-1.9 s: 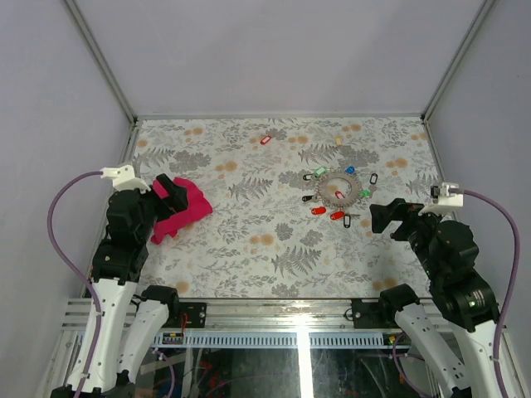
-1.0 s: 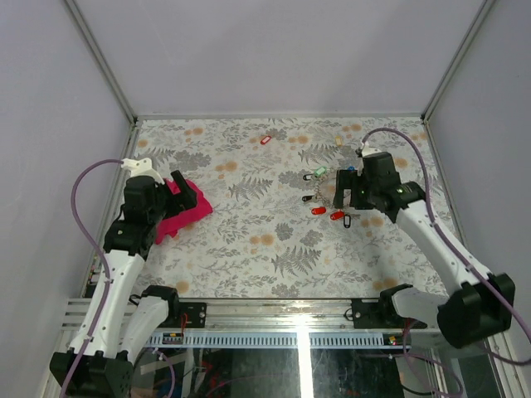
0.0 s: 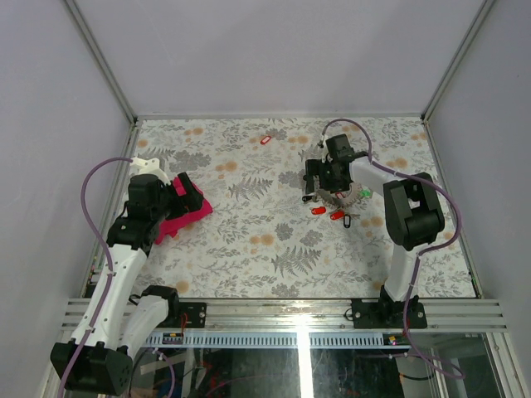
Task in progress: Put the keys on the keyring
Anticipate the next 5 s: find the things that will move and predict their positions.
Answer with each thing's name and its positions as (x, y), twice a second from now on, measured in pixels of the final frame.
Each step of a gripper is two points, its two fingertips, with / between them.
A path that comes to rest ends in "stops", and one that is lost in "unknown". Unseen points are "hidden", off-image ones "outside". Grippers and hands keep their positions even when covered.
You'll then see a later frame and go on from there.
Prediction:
large metal keyring with tagged keys: (339, 190) (328, 192) (280, 227) (279, 229) (278, 230) (278, 230) (278, 230) (277, 229) (271, 227) (267, 226) (274, 236)
robot's left gripper: (175, 204)/(202, 195) (175, 204)/(202, 196) (175, 204)/(202, 196) (207, 208)/(234, 204) (279, 228)/(299, 233) (282, 227)/(301, 233) (283, 230)/(298, 236) (283, 232)/(295, 236) (282, 229)/(289, 231) (279, 227)/(285, 231) (285, 241)/(290, 246)
robot's right gripper: (308, 193)/(331, 192) (295, 197)/(316, 196) (250, 234)/(271, 227) (305, 197)/(331, 195) (339, 221)/(365, 224) (340, 228)/(365, 232) (338, 230)/(363, 233) (337, 230)/(361, 234) (337, 231)/(361, 234) (334, 232)/(357, 236) (320, 228)/(336, 236)

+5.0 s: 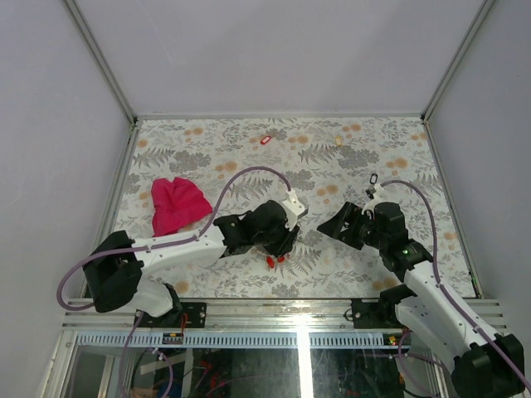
large metal keyring with tagged keys: (275, 237) (284, 243) (291, 248) (293, 249) (303, 238) (315, 231) (317, 234) (318, 235) (309, 236) (302, 233) (295, 229)
robot's left gripper: (285, 242)/(291, 247) (293, 252)/(297, 258) (297, 259)/(301, 266) (297, 261)/(300, 268) (301, 242)/(311, 257) (308, 234)/(323, 255) (319, 235)/(332, 255) (321, 242)/(326, 249) (318, 241)/(323, 248) (300, 250)/(303, 258) (296, 243)/(298, 251)
robot's right gripper: (319, 228)/(335, 236) (308, 230)/(320, 236) (304, 234)/(312, 238) (304, 238)/(304, 238) (315, 230)/(315, 230) (327, 227)/(327, 227) (327, 228)/(327, 228) (327, 229)/(327, 229) (334, 213)/(341, 217) (346, 215)/(361, 213) (351, 219)/(368, 211)

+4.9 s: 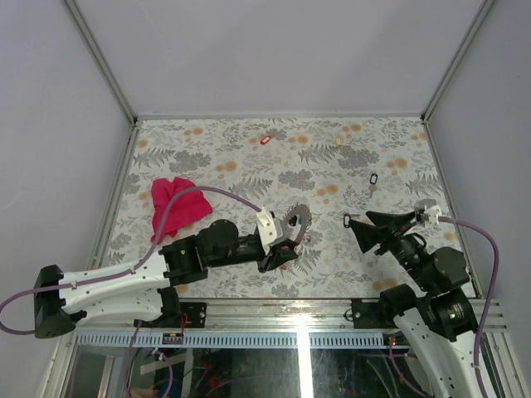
large metal keyring with tagged keys: (295, 230) (293, 225) (290, 223) (286, 222) (284, 221) (283, 220) (284, 220) (285, 221) (286, 221) (287, 233) (288, 245)
robot's left gripper: (297, 246)/(299, 254) (297, 232)/(300, 239) (296, 235)/(299, 242) (291, 232)/(294, 238) (286, 231)/(289, 238) (286, 231)/(289, 238) (286, 232)/(290, 239) (287, 233)/(290, 240) (288, 234)/(291, 241) (288, 235)/(291, 242) (289, 230)/(294, 243)
robot's right gripper: (351, 219)/(367, 211) (338, 229)/(351, 215) (325, 234)/(328, 224) (305, 239)/(307, 229) (294, 233)/(296, 224) (291, 233)/(293, 221) (291, 233)/(293, 220) (293, 232)/(294, 221) (291, 229)/(292, 222) (292, 225)/(292, 225) (298, 230)/(298, 230)

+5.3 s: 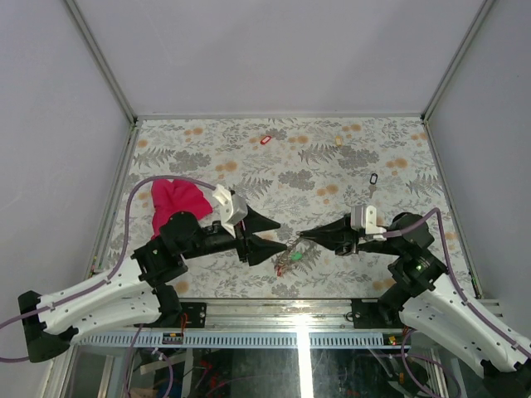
large metal keyring with tagged keys: (289, 254) (293, 245) (299, 244) (304, 253) (298, 246) (296, 255) (298, 256) (299, 258) (303, 250) stops
robot's left gripper: (283, 228)/(289, 246) (284, 230)/(287, 243) (289, 229)/(291, 240) (289, 221)/(293, 239) (291, 217)/(295, 235) (293, 215)/(298, 231) (294, 215)/(298, 233) (290, 216)/(295, 236) (295, 222)/(299, 243) (299, 226)/(301, 240) (300, 235)/(300, 236)

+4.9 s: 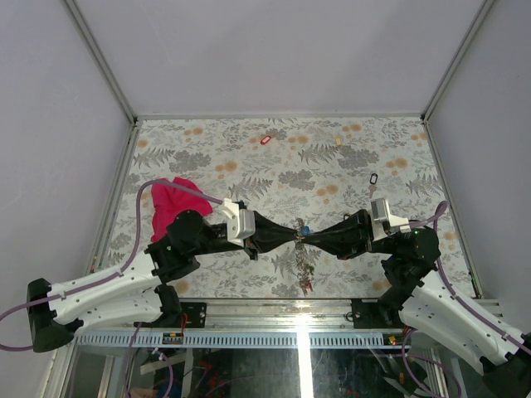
large metal keyring with tagged keys: (304, 254) (304, 252) (305, 256) (302, 259) (301, 256) (304, 252) (306, 252) (304, 253) (301, 253) (297, 253) (285, 249)
robot's left gripper: (300, 234)/(300, 236) (299, 236)/(299, 237) (299, 233)/(300, 240) (298, 226)/(300, 239) (293, 215)/(297, 225) (295, 236)/(295, 242) (300, 234)/(300, 241) (304, 230)/(305, 240) (308, 234)/(308, 235) (301, 235)/(301, 236) (293, 236)/(293, 236)
robot's right gripper: (303, 237)/(303, 237) (305, 239)/(305, 239) (305, 239)/(305, 239) (305, 241)/(305, 241) (305, 241)/(305, 241) (306, 230)/(306, 230) (306, 230)/(306, 230) (307, 231)/(307, 231) (306, 231)/(306, 231) (320, 238)/(322, 227) (318, 238)/(321, 228)

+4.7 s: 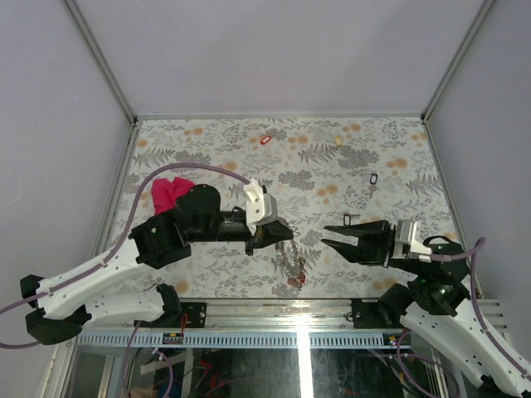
large metal keyring with tagged keys: (289, 252) (282, 247) (269, 254) (285, 237) (295, 255) (290, 261) (286, 263) (288, 265) (288, 267) (292, 262) (295, 259)
robot's left gripper: (295, 236)/(295, 236) (284, 235)/(284, 235) (271, 238)/(271, 238) (281, 225)/(281, 225) (290, 242)/(290, 243) (291, 251)/(291, 251) (294, 253)/(294, 253) (294, 253)/(294, 253) (295, 253)/(295, 253) (295, 245)/(297, 252) (285, 241)/(286, 250)
robot's right gripper: (322, 237)/(325, 226) (317, 239)/(319, 231) (314, 245)/(316, 237) (306, 247)/(312, 229) (306, 245)/(308, 235) (301, 249)/(301, 240) (298, 251)/(297, 244) (297, 252)/(297, 246) (295, 253)/(295, 246) (296, 250)/(296, 250) (301, 242)/(301, 242)

